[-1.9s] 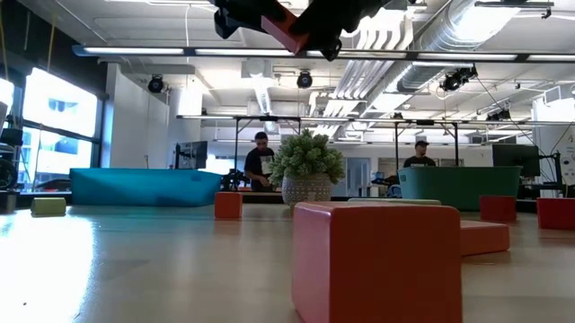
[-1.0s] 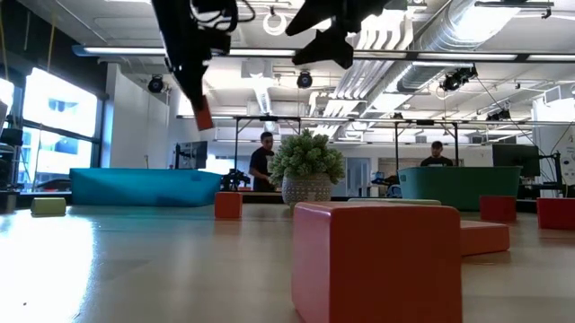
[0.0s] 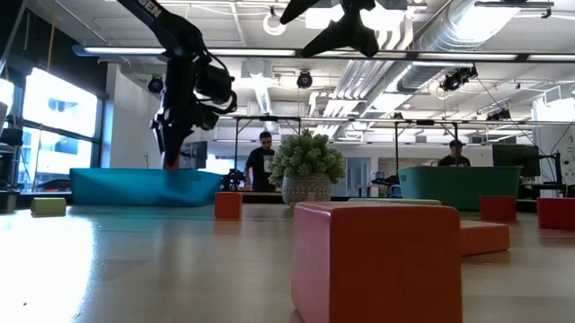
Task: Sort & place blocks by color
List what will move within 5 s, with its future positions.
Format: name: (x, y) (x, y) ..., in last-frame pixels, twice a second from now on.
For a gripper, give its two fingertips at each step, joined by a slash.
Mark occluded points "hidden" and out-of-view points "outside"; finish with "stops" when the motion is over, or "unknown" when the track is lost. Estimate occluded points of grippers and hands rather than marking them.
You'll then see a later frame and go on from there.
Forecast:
long green block: hidden hidden hidden hidden hidden hidden hidden hidden (482, 175) (386, 117) (387, 120)
robot's left gripper: (166, 163)/(169, 163) (167, 163)/(172, 164) (173, 156)/(177, 156) (185, 129)/(191, 126) (193, 108)/(197, 99) (190, 104)/(195, 92) (189, 102)/(193, 90) (192, 102)/(190, 90) stops
robot's right gripper: (283, 25)/(301, 55) (277, 34)/(297, 72) (339, 27)/(364, 79) (542, 38)/(551, 90) outside outside outside outside (410, 160)/(422, 162) (383, 111)/(388, 108) (398, 120)/(401, 116)

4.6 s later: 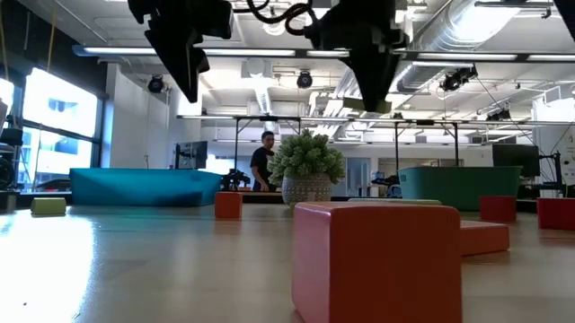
long green block: (367, 105) (392, 124) (417, 142) (437, 157) hidden hidden hidden hidden hidden hidden hidden
orange cube: (228, 205) (228, 205) (228, 205) (228, 205) (228, 205) (228, 205) (228, 205) (229, 205) (233, 188) (215, 139) (182, 143)
robot's left gripper: (193, 101)/(187, 91) (198, 100)/(193, 90) (235, 87)/(234, 75) (237, 121)/(236, 113) (230, 166)/(228, 163) (233, 168)/(226, 165) (234, 187)/(226, 186) (231, 208)/(224, 209) (236, 196)/(232, 196) (217, 131)/(218, 132) (173, 143)/(176, 144)
robot's right gripper: (375, 111)/(379, 108) (414, 123)/(417, 118) (441, 141)/(447, 139) (433, 162)/(439, 160) (427, 163)/(437, 162) (413, 160)/(426, 159) (411, 159)/(423, 158) (410, 159)/(422, 158) (408, 159)/(420, 158) (385, 134)/(397, 141) (368, 119)/(383, 133)

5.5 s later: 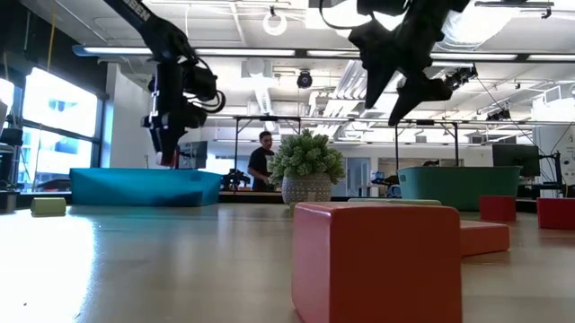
red rectangular block: (566, 214) (566, 214) (566, 214) (566, 214) (566, 214) (527, 180) (431, 101) (361, 43) (331, 14) (321, 2) (296, 6)
robot's left gripper: (161, 161)/(165, 161) (159, 164)/(164, 166) (157, 164)/(164, 165) (185, 137)/(190, 136) (220, 97)/(226, 93) (226, 95)/(231, 89) (247, 77)/(243, 64) (276, 46)/(270, 28) (298, 10)/outside (303, 3)/outside outside
robot's right gripper: (370, 110)/(391, 125) (412, 114)/(439, 124) (504, 116)/(520, 118) (549, 168)/(557, 168) outside outside (419, 89)/(426, 99) (352, 46)/(357, 57) (332, 18)/(333, 29) (313, 2)/(314, 14) (310, 3)/(312, 16)

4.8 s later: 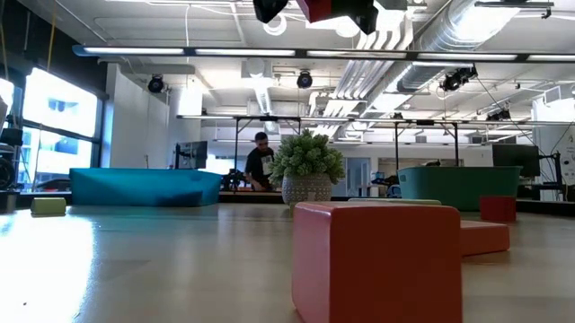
red rectangular block: (316, 0) (265, 14) (214, 29) (66, 19) hidden hidden hidden hidden hidden hidden hidden
robot's left gripper: outside outside (235, 28)/(232, 16) (103, 20)/(88, 1) outside outside outside (72, 31)/(51, 4) (150, 53)/(146, 41) (160, 62)/(156, 53) (161, 63)/(156, 54)
robot's right gripper: (310, 2)/(312, 15) (310, 3)/(312, 16) (316, 4)/(320, 37) (321, 21)/(326, 51) (321, 26)/(326, 54) (322, 28)/(328, 55) (334, 41)/(340, 67) (364, 34)/(358, 66) (409, 22)/(376, 60) (469, 114)/(414, 136) (511, 213)/(438, 214)

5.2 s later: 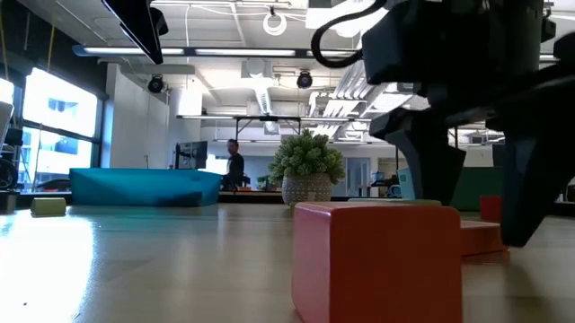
flat orange block: (465, 238) (452, 236) (403, 206) (303, 135) (270, 91) (271, 91) (269, 91) (257, 83) (251, 83) (229, 98) (190, 129)
robot's left gripper: (161, 63)/(156, 53) (161, 64)/(157, 55) (181, 77)/(180, 69) (203, 75)/(205, 65) (218, 74)/(223, 64) (226, 95)/(236, 82) (246, 89)/(255, 74) (248, 88)/(256, 73) (252, 82)/(253, 79) (229, 104)/(230, 102) (186, 128)/(187, 127)
robot's right gripper: (502, 242)/(433, 232) (472, 252)/(448, 246) (414, 217)/(402, 215) (304, 132)/(309, 133) (275, 97)/(281, 97) (278, 97)/(282, 95) (275, 97)/(278, 95) (260, 89)/(265, 87) (259, 88)/(264, 85) (254, 87)/(267, 86) (258, 91)/(279, 100)

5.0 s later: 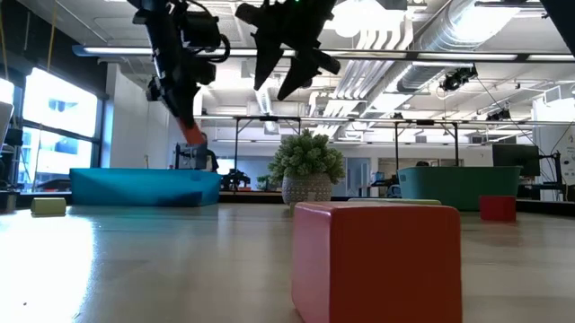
flat orange block: (190, 129) (156, 134) hidden hidden hidden hidden hidden hidden hidden hidden hidden
small green block: (303, 209) (303, 209) (303, 209) (303, 209) (303, 209) (303, 209) (299, 200) (289, 176) (302, 132) (319, 115) (384, 124)
robot's left gripper: (186, 128)/(187, 127) (155, 133)/(156, 133) (148, 145)/(152, 146) (147, 146)/(153, 147) (152, 117)/(158, 117) (155, 92)/(160, 90) stops
robot's right gripper: (258, 91)/(279, 100) (261, 114)/(285, 123) (266, 154)/(293, 160) (279, 172)/(308, 174) (290, 193)/(319, 193) (294, 215)/(322, 216) (301, 215)/(313, 215) (281, 178)/(293, 179) (300, 128)/(309, 127) (326, 120)/(332, 117) (391, 128)/(397, 125)

